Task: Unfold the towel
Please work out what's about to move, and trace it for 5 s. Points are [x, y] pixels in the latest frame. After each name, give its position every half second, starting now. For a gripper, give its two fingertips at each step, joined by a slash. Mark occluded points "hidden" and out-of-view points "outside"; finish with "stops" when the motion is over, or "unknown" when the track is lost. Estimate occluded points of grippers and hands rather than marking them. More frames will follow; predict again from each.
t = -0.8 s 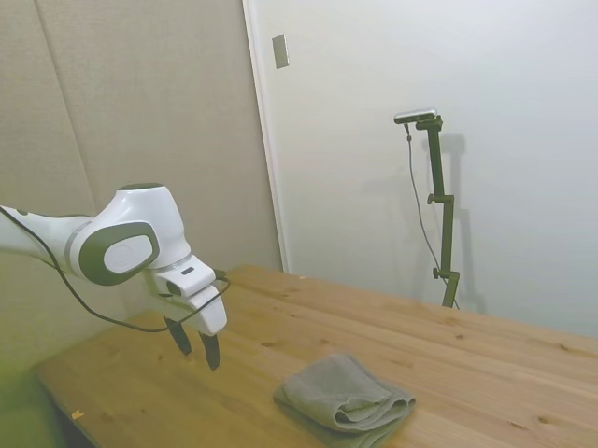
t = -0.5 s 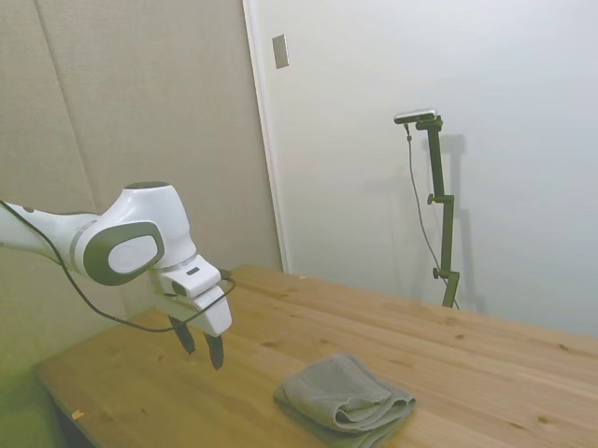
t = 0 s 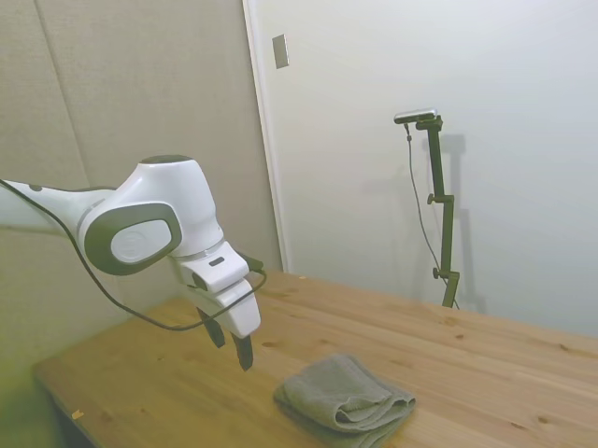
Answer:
gray towel: [345, 401] [345, 401] [345, 401] [345, 401] [345, 401] [345, 401] [345, 401] [344, 399] [340, 392] [328, 379] [321, 378]
gripper: [248, 364]/[223, 344] [296, 419]/[264, 386] outside/[315, 409] [357, 434]/[320, 396] [354, 441]/[318, 406] [357, 442]/[322, 407] [352, 438]/[328, 414] [346, 417]/[340, 411] [331, 355]/[331, 355] [291, 313]/[291, 313] [260, 317]/[260, 317]

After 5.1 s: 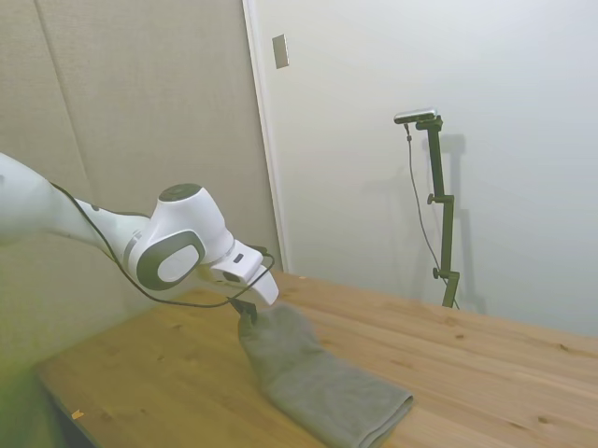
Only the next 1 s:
gripper: [253, 319]/[253, 319] [244, 327]/[244, 327] [243, 327]/[236, 325]

